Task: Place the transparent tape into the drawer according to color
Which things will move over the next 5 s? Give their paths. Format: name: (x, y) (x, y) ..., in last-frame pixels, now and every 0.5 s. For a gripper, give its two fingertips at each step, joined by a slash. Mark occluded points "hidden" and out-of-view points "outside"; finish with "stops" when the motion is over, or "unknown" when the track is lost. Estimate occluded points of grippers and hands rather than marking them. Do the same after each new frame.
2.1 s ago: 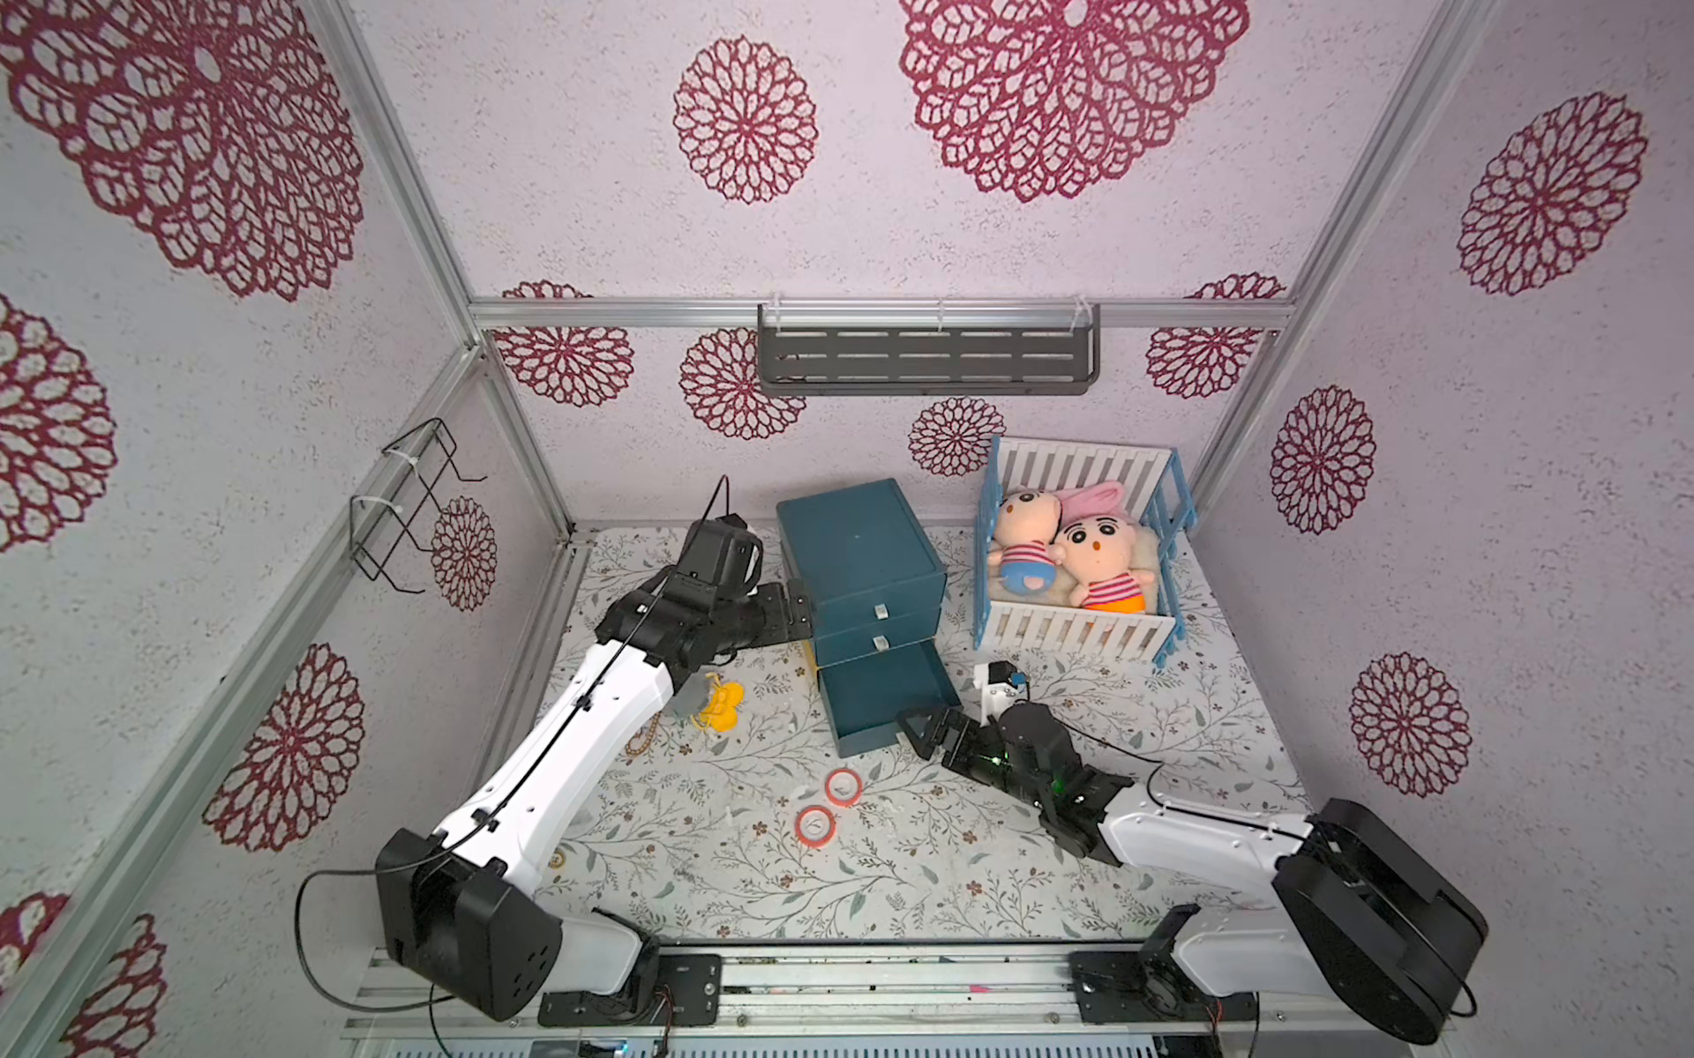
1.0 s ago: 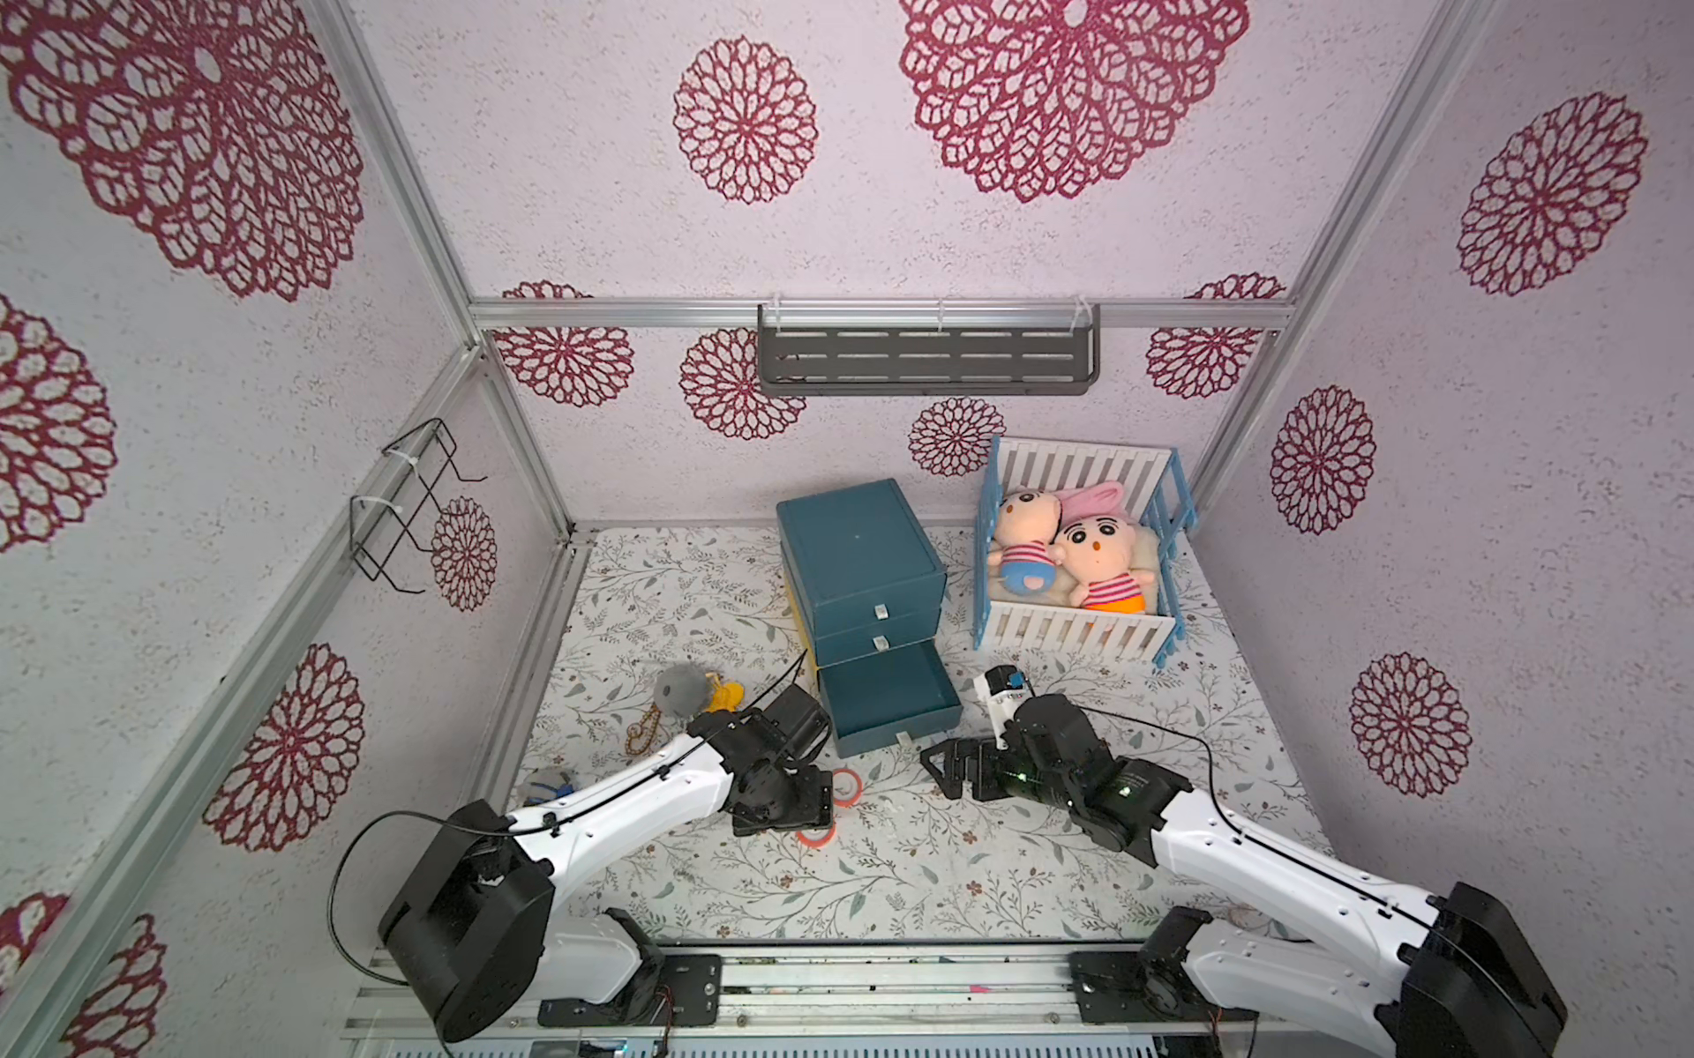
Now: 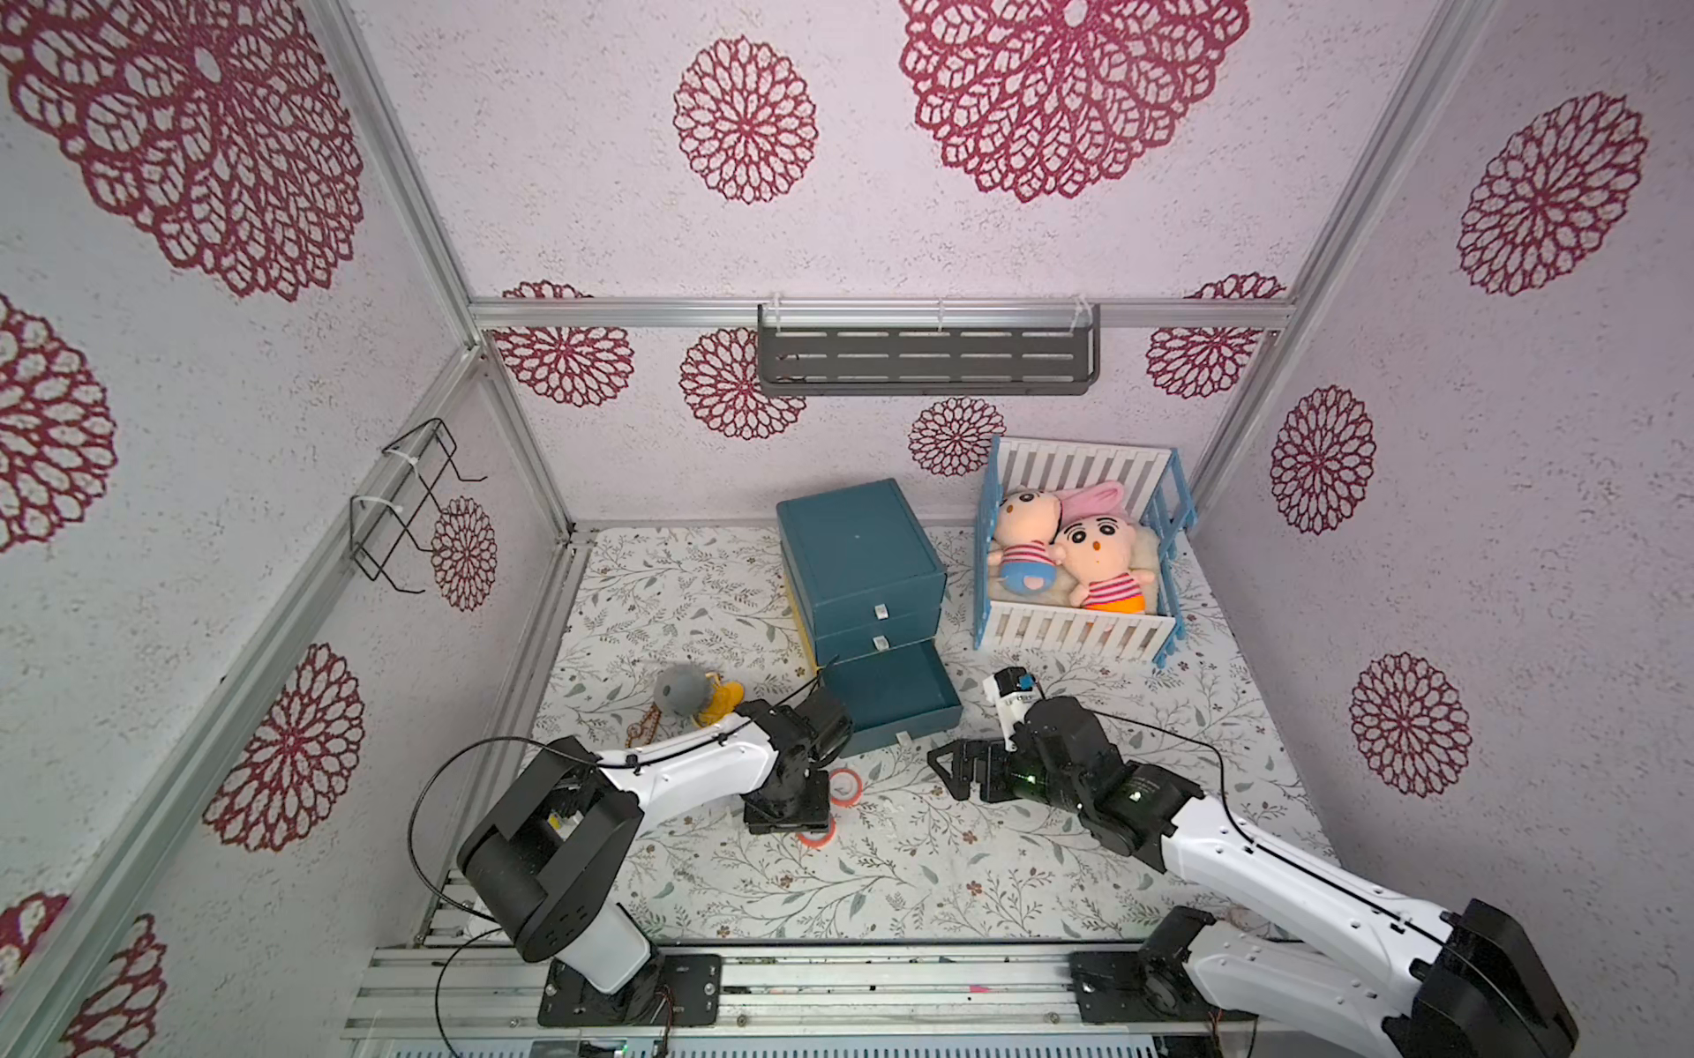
red tape ring: (815, 825) (815, 825) (815, 825) (816, 821) (825, 792) (844, 756) hidden hidden hidden hidden hidden
robot's left gripper: (778, 828)/(817, 827) (782, 830)/(813, 830) (791, 830)/(805, 830) (794, 827)/(807, 827) (799, 790)/(812, 790) (829, 722)/(842, 721) (843, 696)/(855, 694) (831, 696)/(866, 690) (827, 699)/(879, 692) (797, 761)/(860, 759) (789, 803)/(849, 808)

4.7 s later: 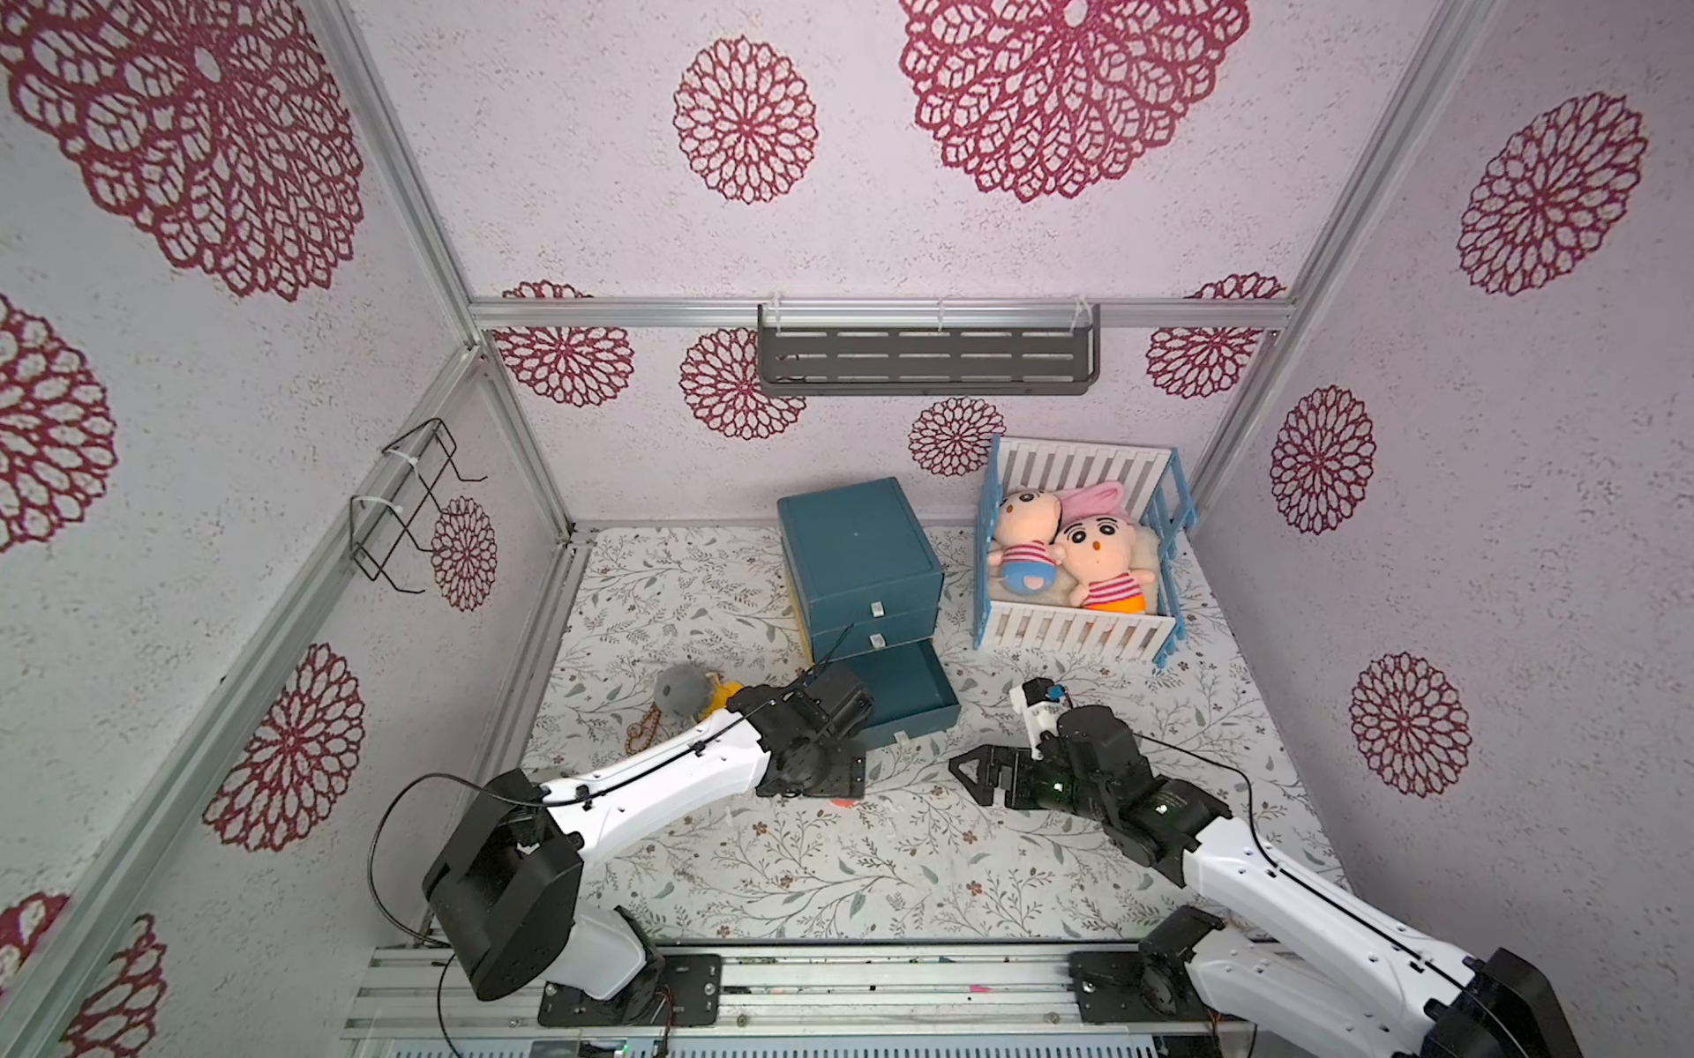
robot's left gripper: (790, 780)/(853, 781) (792, 804)/(850, 808) (790, 800)/(844, 802) (790, 793)/(843, 793) (792, 792)/(842, 792) (776, 813)/(826, 810) (781, 801)/(830, 799) (779, 812)/(821, 811) (796, 811)/(816, 812) (800, 812)/(811, 812) (789, 803)/(800, 803)

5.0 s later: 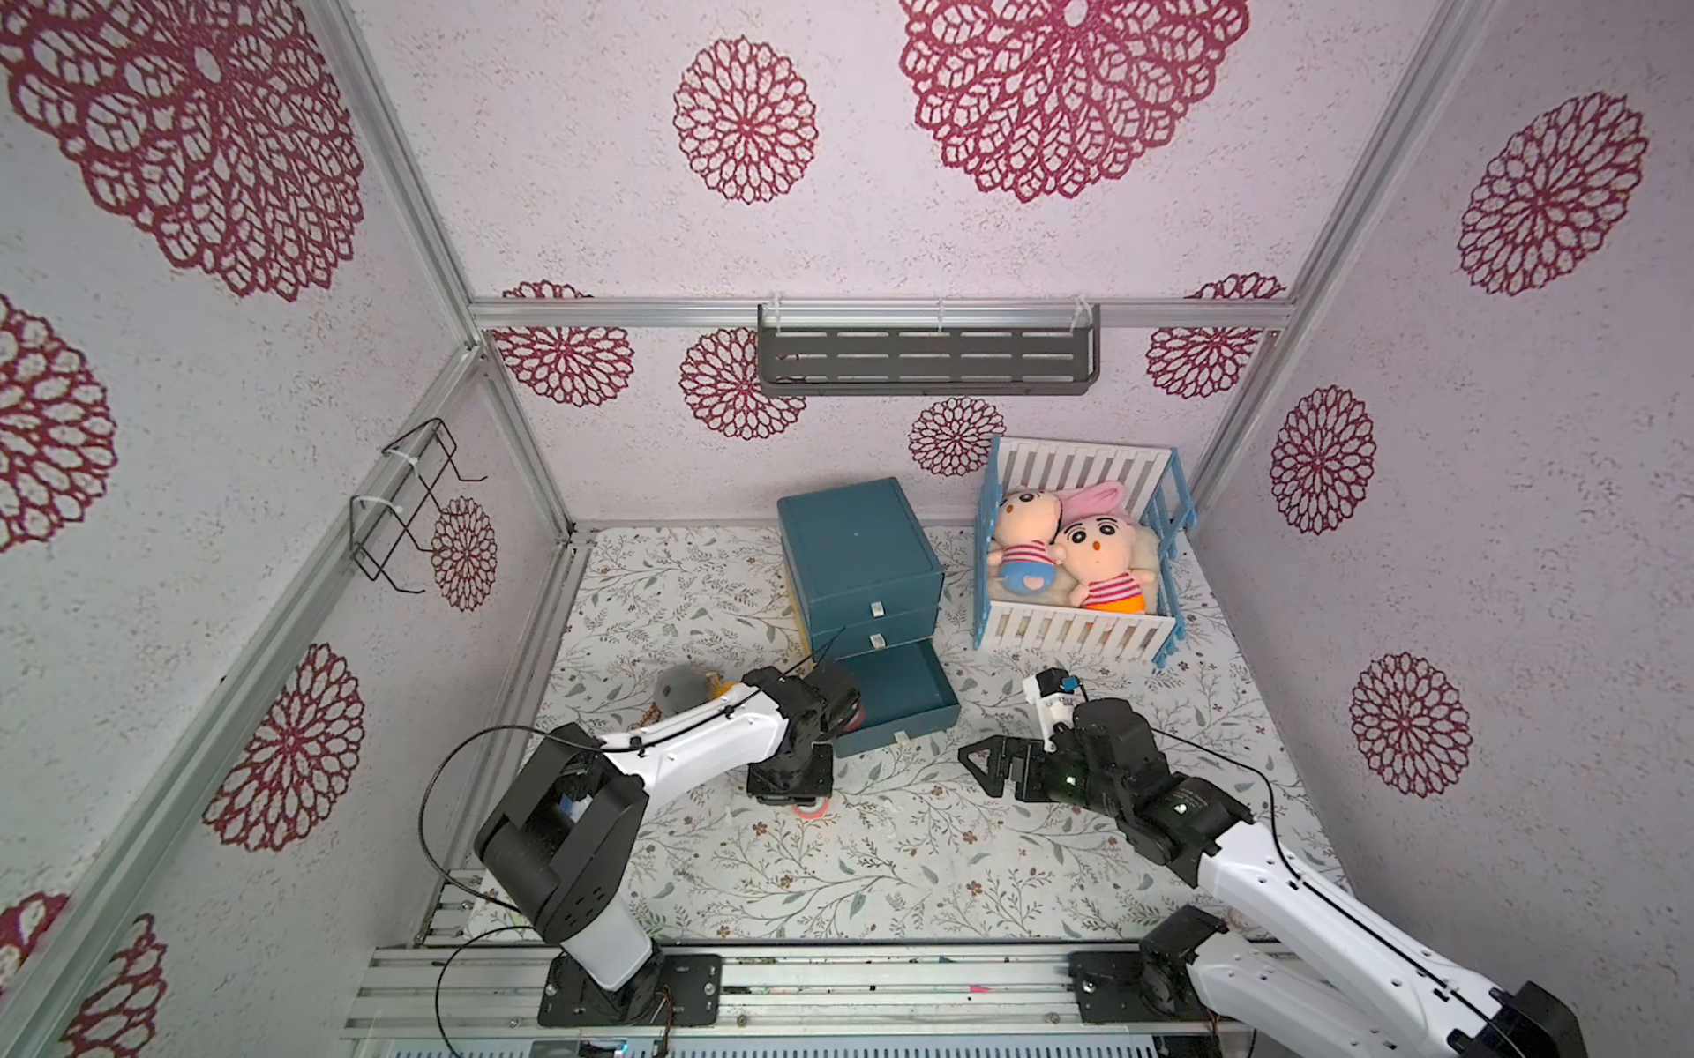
red tape ring: (813, 801) (831, 749) (844, 724) hidden hidden (871, 712) stops
robot's left gripper: (789, 800)/(800, 800) (808, 745)/(820, 744) (839, 701)/(850, 699) (853, 691)/(864, 689) (838, 691)/(882, 686) (829, 670)/(896, 662) (788, 639)/(860, 627) (760, 600)/(821, 581) (774, 575)/(820, 562) (785, 583)/(820, 572) (794, 583)/(819, 574)
robot's right gripper: (960, 755)/(1010, 758) (961, 753)/(1011, 756) (964, 751)/(1013, 754) (966, 751)/(1016, 754) (966, 751)/(1016, 754) (963, 752)/(1011, 755) (946, 751)/(991, 751) (924, 754)/(973, 749) (923, 751)/(974, 746) (912, 749)/(963, 742) (904, 742)/(951, 733)

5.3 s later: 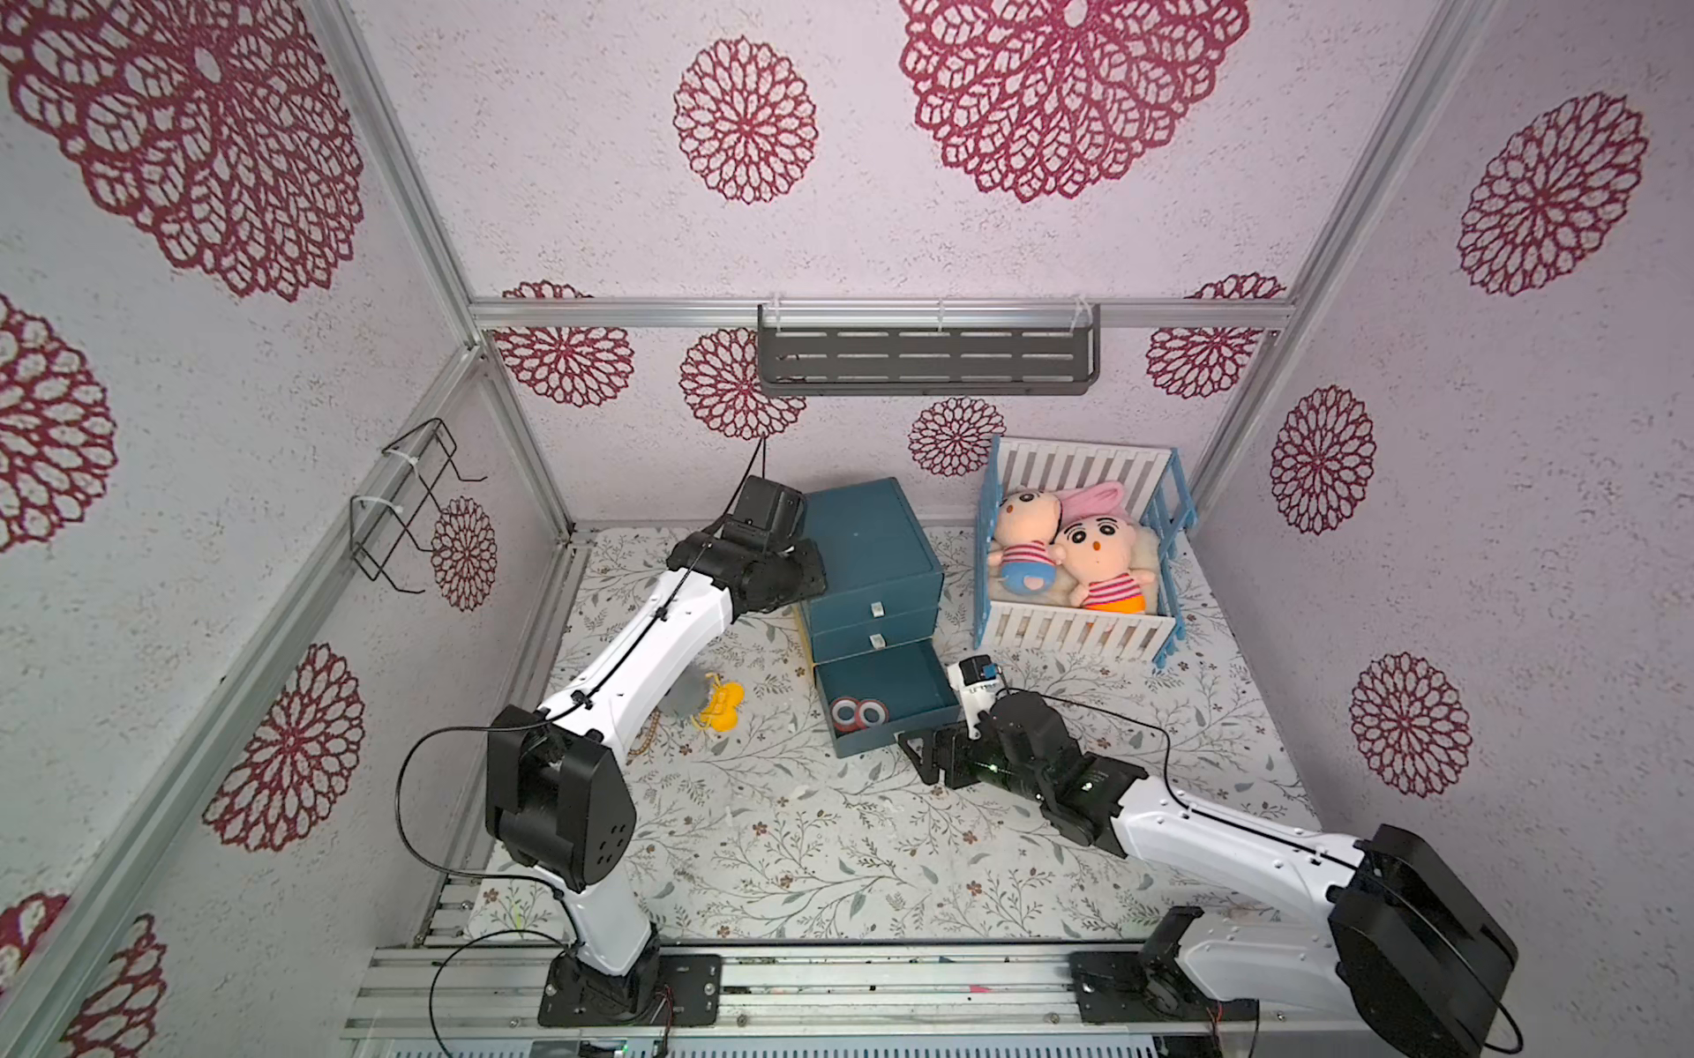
red tape ring: (844, 712) (844, 712) (844, 712) (844, 710) (843, 707) (839, 696) (835, 683) (830, 670) hidden hidden hidden
red tape ring: (871, 712) (871, 712) (871, 712) (871, 712) (870, 709) (865, 698) (862, 685) (857, 670) hidden hidden hidden
teal drawer: (887, 696) (887, 696) (887, 696) (885, 694) (884, 691) (881, 682) (878, 669) (873, 657) (869, 647) stops
robot's right gripper: (899, 741)/(943, 732) (888, 759)/(927, 748) (882, 762)/(921, 749) (881, 746)/(919, 735) (873, 736)/(911, 725) (867, 722)/(905, 711) (865, 702)/(903, 692) (860, 687)/(897, 678) (853, 676)/(891, 667) (851, 663)/(889, 654) (849, 661)/(887, 652)

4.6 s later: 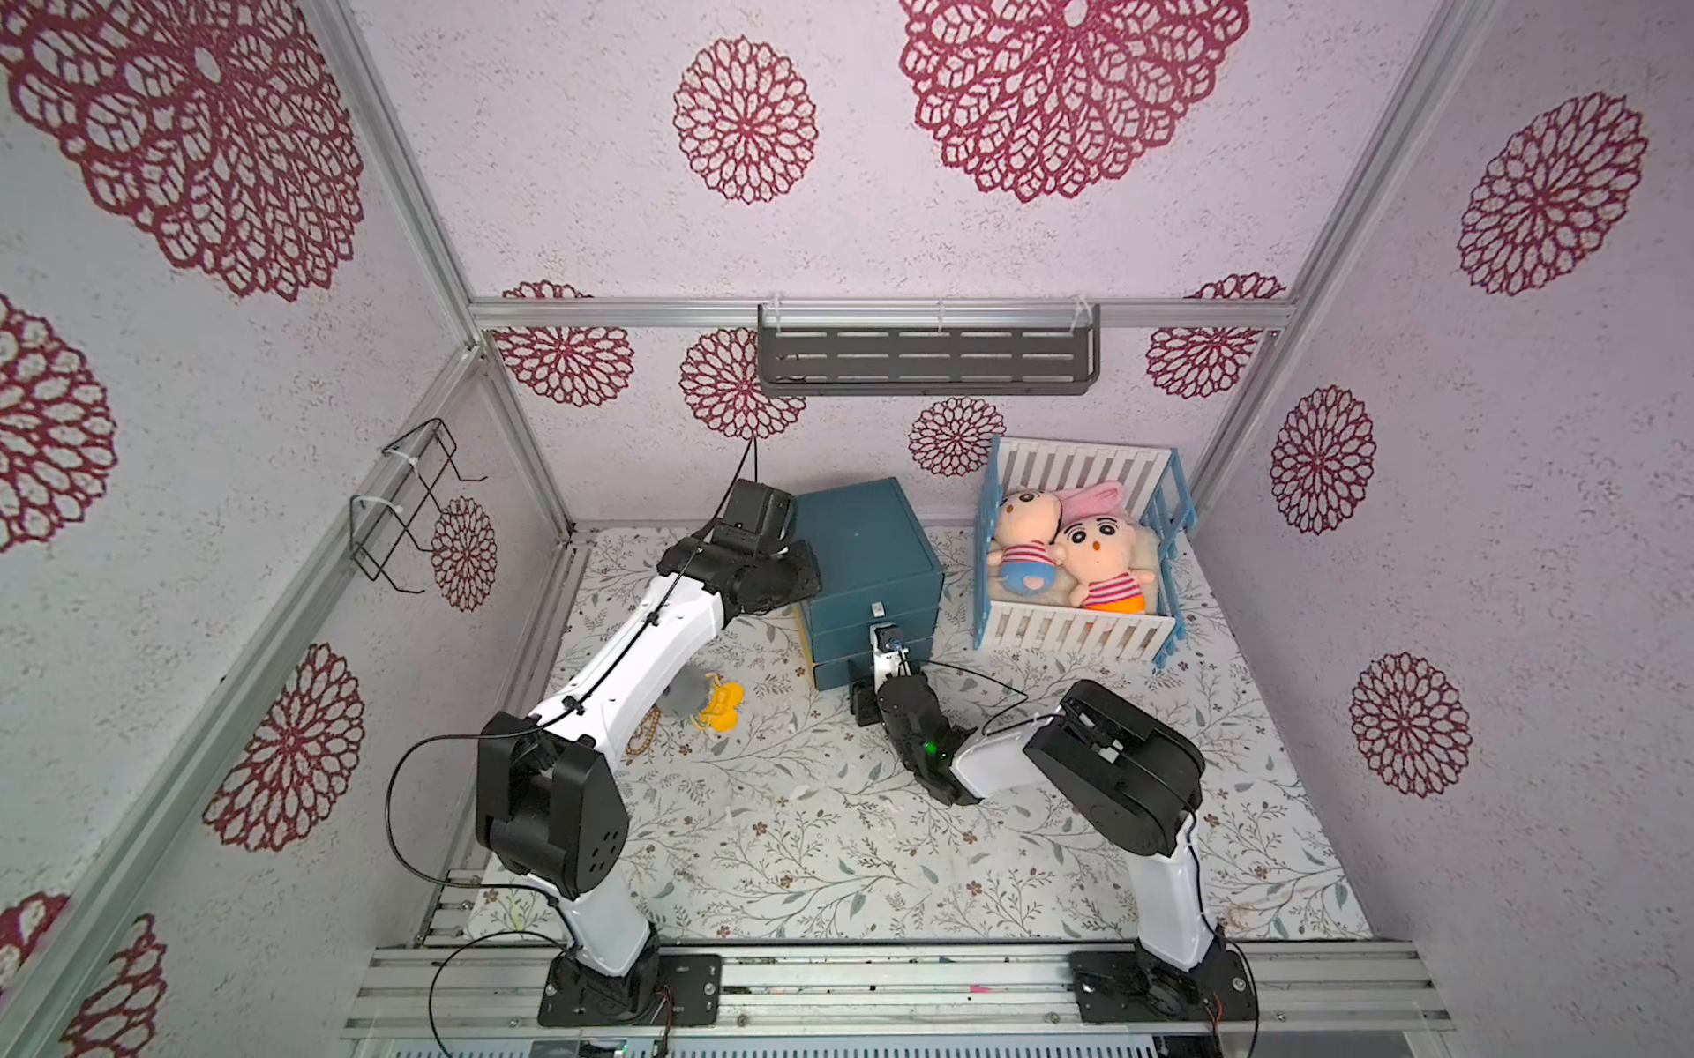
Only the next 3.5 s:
robot's left gripper: (801, 584)/(818, 578) (800, 584)/(817, 578) (763, 591)/(816, 575) (686, 623)/(758, 606) (644, 647)/(717, 640) (593, 655)/(662, 644) stops
robot's right gripper: (851, 663)/(888, 654) (849, 662)/(888, 653) (863, 660)/(926, 646) (947, 657)/(1012, 646) (1063, 645)/(1133, 656) (1090, 643)/(1161, 659) (1087, 659)/(1158, 671) (1095, 665)/(1167, 679)

